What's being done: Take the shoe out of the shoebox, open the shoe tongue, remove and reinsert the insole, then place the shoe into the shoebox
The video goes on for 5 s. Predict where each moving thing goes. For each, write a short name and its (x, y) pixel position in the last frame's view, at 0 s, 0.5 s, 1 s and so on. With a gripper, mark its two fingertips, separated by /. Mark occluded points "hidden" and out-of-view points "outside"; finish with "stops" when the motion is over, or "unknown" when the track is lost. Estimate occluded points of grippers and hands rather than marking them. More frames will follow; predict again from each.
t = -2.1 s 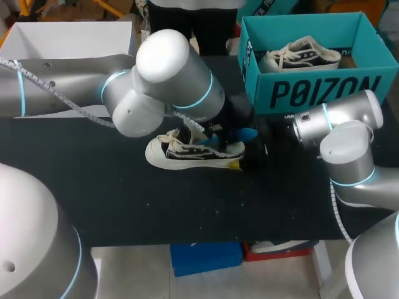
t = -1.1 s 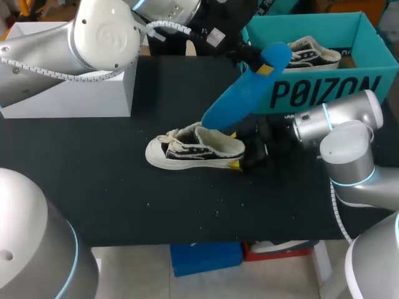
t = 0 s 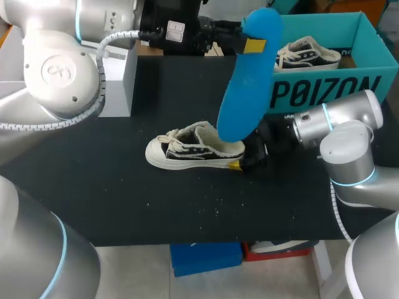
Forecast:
blue and white insole: (250, 77) (251, 79) (250, 76) (246, 71) stops
robot's left gripper: (264, 44)/(265, 46) (261, 45)/(261, 46) (259, 35)/(260, 37) (247, 34)/(248, 36) stops
robot's right gripper: (227, 165)/(226, 145) (227, 165)/(226, 145) (227, 165)/(226, 145) (228, 167)/(226, 144) (234, 168)/(230, 145) (240, 163)/(234, 140) (238, 159)/(231, 137) (237, 161)/(230, 139) (236, 164)/(229, 141) stops

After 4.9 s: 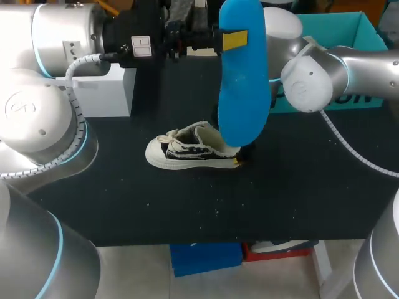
robot's right gripper: (235, 164)/(228, 142) (234, 158)/(227, 135) (236, 158)/(228, 133) (236, 164)/(229, 140) (237, 169)/(232, 143) (239, 167)/(235, 141) (236, 156)/(231, 131) (222, 151)/(216, 129) (209, 148)/(203, 127) (207, 145)/(205, 134) (205, 140)/(205, 139)

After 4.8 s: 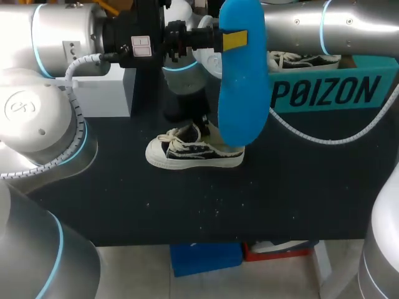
black and white canvas sneaker: (195, 147) (195, 147) (199, 136) (205, 126) (209, 125) (211, 127) stops
robot's right gripper: (205, 140)/(205, 138) (205, 140)/(205, 139) (212, 131)/(212, 130) (218, 122)/(219, 121) (221, 124)/(222, 124) (228, 133)/(231, 133) (213, 126)/(236, 128) (207, 109)/(236, 115) (212, 108)/(239, 116) (211, 103)/(235, 118) (218, 98)/(236, 117)

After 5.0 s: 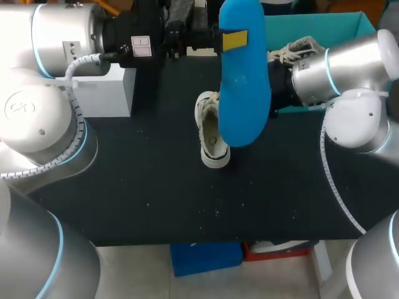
blue and white insole: (244, 72) (243, 69) (243, 66) (237, 73) (231, 82) (225, 110) (213, 137) (210, 144) (208, 136) (204, 127) (201, 118)
robot's left gripper: (245, 35)/(246, 36) (245, 35)/(246, 36) (245, 35)/(246, 36) (239, 46)/(240, 49) (229, 66)/(229, 70) (230, 95)/(230, 99) (212, 147)/(212, 150) (211, 147)/(210, 151) (210, 169)/(209, 171) (200, 163)/(200, 165) (200, 143)/(200, 145)
robot's right gripper: (218, 98)/(236, 117) (218, 96)/(230, 116) stops

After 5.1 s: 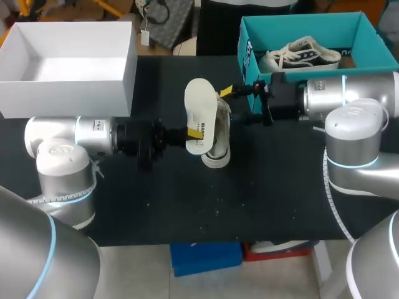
robot's left gripper: (202, 138)/(201, 140) (203, 134)/(203, 136) (203, 134)/(203, 136) (203, 134)/(203, 136) (203, 134)/(203, 136) (203, 134)/(203, 135) (186, 115)/(184, 126) (174, 88)/(160, 107) (180, 89)/(155, 105) (183, 89)/(153, 102) (184, 90)/(153, 101)
robot's right gripper: (220, 96)/(228, 117) (220, 96)/(228, 117) (216, 97)/(221, 118) (209, 106)/(212, 118) (208, 105)/(210, 113) (207, 107)/(207, 108) stops

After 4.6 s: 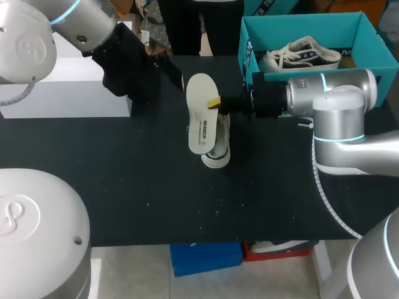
robot's left gripper: (183, 89)/(152, 101) (183, 96)/(151, 106) (196, 101)/(159, 109) (205, 115)/(168, 117) (211, 123)/(175, 125) (216, 109)/(182, 110) (221, 83)/(188, 86) (219, 68)/(187, 72) (217, 68)/(186, 72) (210, 93)/(177, 96) (206, 118)/(171, 119)

